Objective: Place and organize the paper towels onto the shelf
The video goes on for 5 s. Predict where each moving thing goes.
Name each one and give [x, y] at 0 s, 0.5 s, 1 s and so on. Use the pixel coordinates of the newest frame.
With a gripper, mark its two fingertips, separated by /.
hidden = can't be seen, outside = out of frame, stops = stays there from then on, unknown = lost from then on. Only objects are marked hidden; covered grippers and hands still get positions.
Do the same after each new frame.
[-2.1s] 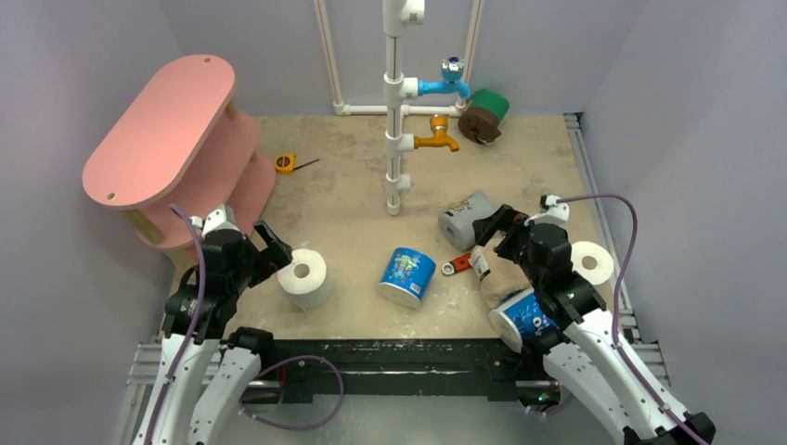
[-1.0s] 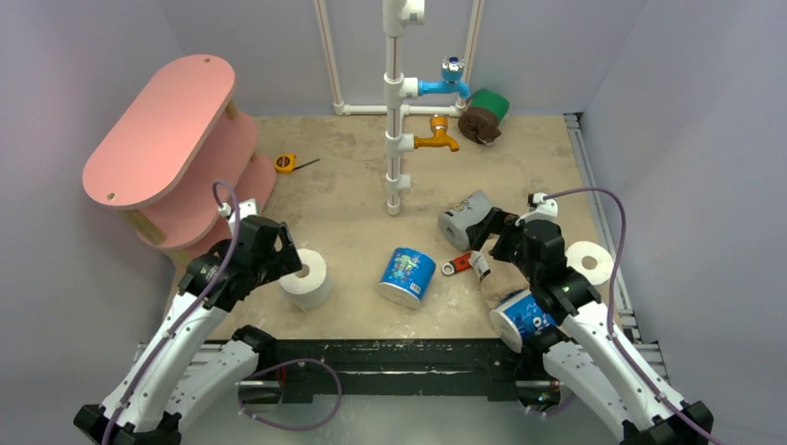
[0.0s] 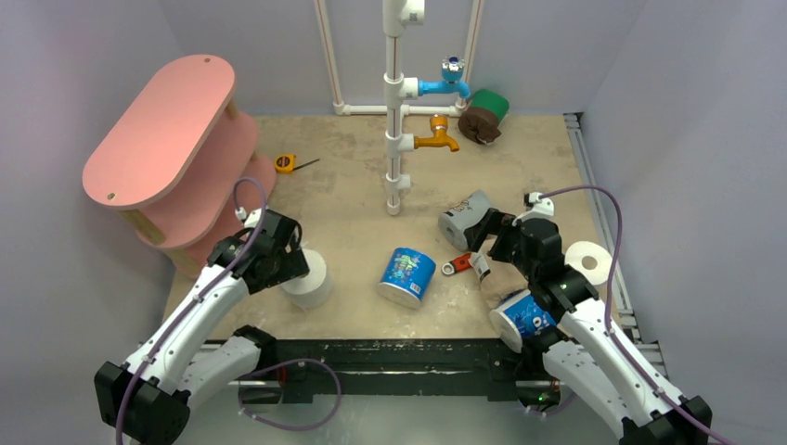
robot's left gripper: [266, 283]/[299, 270] [279, 284]/[300, 275] [282, 282]/[296, 276] [286, 278]/[301, 273] [282, 273]/[303, 269] [278, 254]/[309, 252] [320, 257]/[340, 264] [315, 264]/[336, 271] [313, 268]/[335, 274] [312, 269]/[335, 275] [316, 275]/[332, 278]

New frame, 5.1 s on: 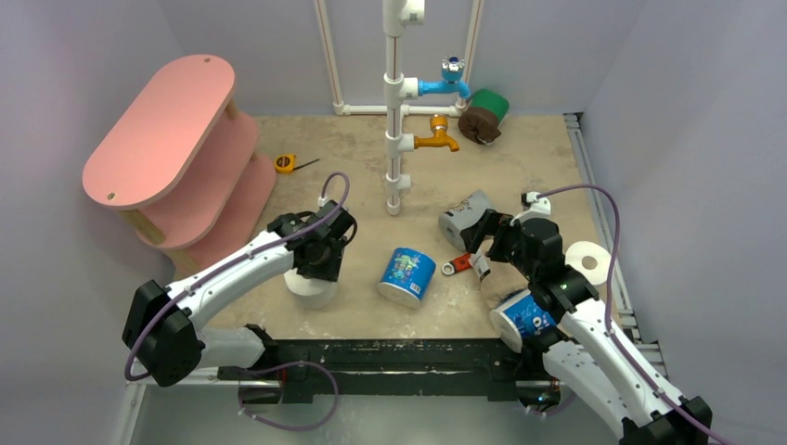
white paper towel roll: [311, 278] [294, 246] [277, 215] [218, 184] [150, 169] [129, 158] [132, 150] [133, 146] hidden hidden [299, 230]
robot's left gripper: [317, 275]/[331, 278] [311, 275]/[325, 278] [283, 218]/[300, 222] [233, 176]/[253, 178] [169, 165]/[192, 162] [150, 153]/[173, 148] [157, 147]/[179, 142] [150, 148]/[171, 142] [161, 156]/[181, 149] [232, 163]/[252, 163] [312, 238]/[327, 242]

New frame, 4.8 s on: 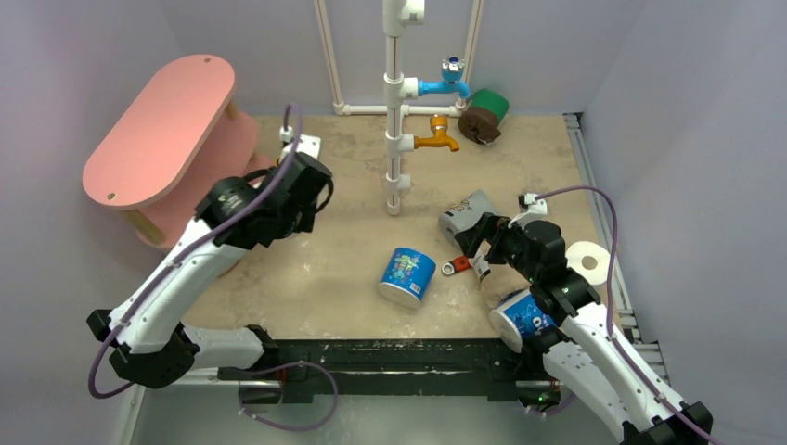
white paper towel roll: [282, 214] [327, 255] [341, 267] stops
robot's left gripper: [287, 209]/[303, 213] [334, 253]/[349, 256] [346, 263]/[362, 265] [320, 255]/[356, 256] [192, 252]/[219, 225] [174, 260]/[189, 228] [150, 257]/[168, 223] [187, 246]/[232, 221] [164, 263]/[211, 237] [166, 270]/[208, 242] [167, 268]/[203, 235]
robot's right gripper: [456, 235]/[487, 238] [457, 235]/[488, 238] [457, 236]/[488, 239] [458, 235]/[489, 239] [457, 235]/[489, 239] [456, 236]/[487, 239] [456, 237]/[486, 239] [453, 239]/[483, 241] [452, 238]/[481, 239] [416, 285]/[434, 263] [330, 285]/[354, 257]

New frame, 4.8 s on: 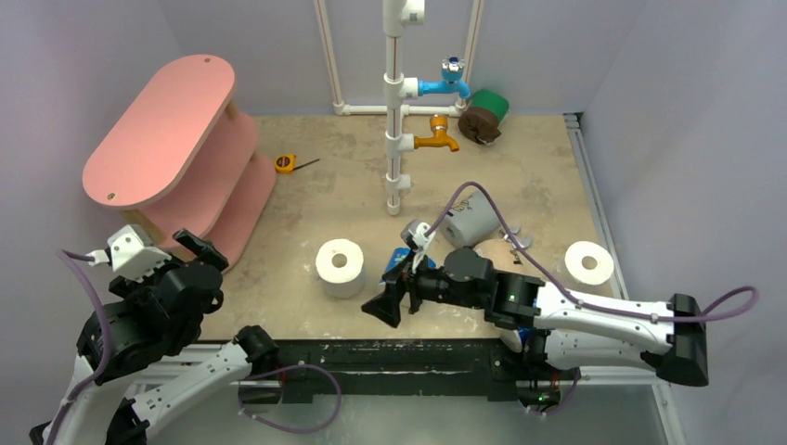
robot's left gripper: [167, 270]/[207, 241] [163, 271]/[196, 236] [151, 266]/[183, 230] [157, 270]/[193, 237] [158, 279]/[192, 247] [149, 280]/[174, 244] [148, 263]/[158, 230] [147, 238]/[151, 204] [154, 226]/[168, 188] [171, 191]/[213, 160] [205, 156]/[260, 143]
robot's right gripper: [362, 305]/[383, 276] [272, 258]/[298, 237] [237, 206]/[263, 208] [232, 199]/[254, 210] [224, 180]/[239, 192] [232, 197]/[250, 210] [236, 194]/[256, 202] [243, 210]/[264, 214] [246, 209]/[266, 212] [260, 217]/[283, 214] [283, 226]/[311, 217]

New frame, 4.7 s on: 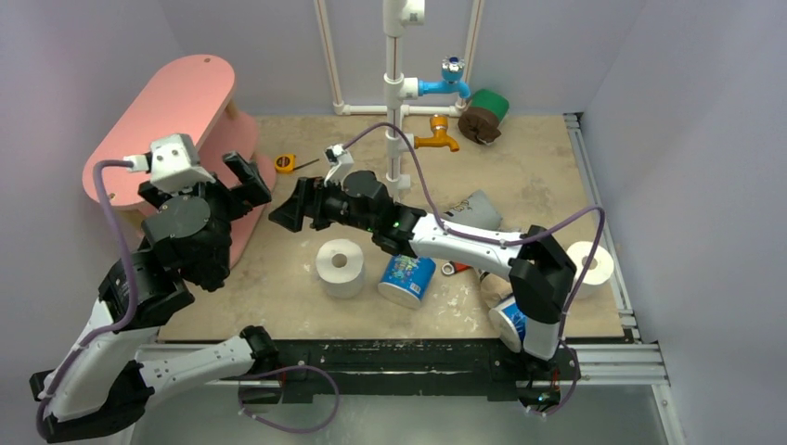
robot's left gripper: [201, 177]/[253, 160] [225, 169]/[272, 151] [194, 213]/[202, 172] [181, 226]/[170, 183] [176, 216]/[161, 178] [172, 202]/[160, 171] [167, 191]/[161, 169] [163, 185]/[160, 175] [168, 185]/[165, 176] [177, 185]/[174, 177] [185, 184]/[181, 177]
robot's right gripper: [271, 215]/[297, 209] [295, 231]/[324, 221] [300, 230]/[327, 219] [306, 229]/[333, 217] [322, 249]/[347, 234] [324, 255]/[350, 240] stops

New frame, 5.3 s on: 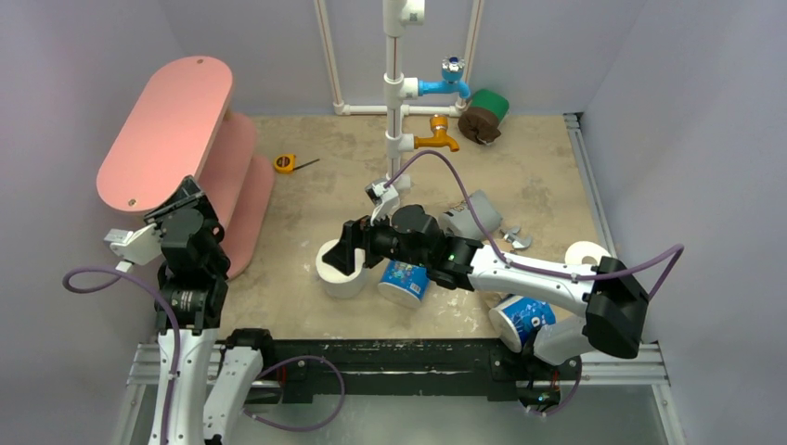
robot's left gripper: [192, 185]/[189, 178] [200, 186]/[197, 180] [209, 203]/[209, 172] [191, 233]/[217, 205] [177, 269]/[213, 243] [176, 257]/[219, 239] [166, 260]/[215, 241] [162, 253]/[210, 235] [160, 253]/[205, 233] [160, 250]/[200, 228] [170, 241]/[187, 230]
robot's right gripper: [323, 258]/[349, 243] [319, 261]/[344, 247] [318, 260]/[344, 245] [320, 257]/[345, 241] [321, 261]/[345, 246] [328, 264]/[351, 248] [336, 270]/[357, 252] [342, 274]/[363, 256] stops

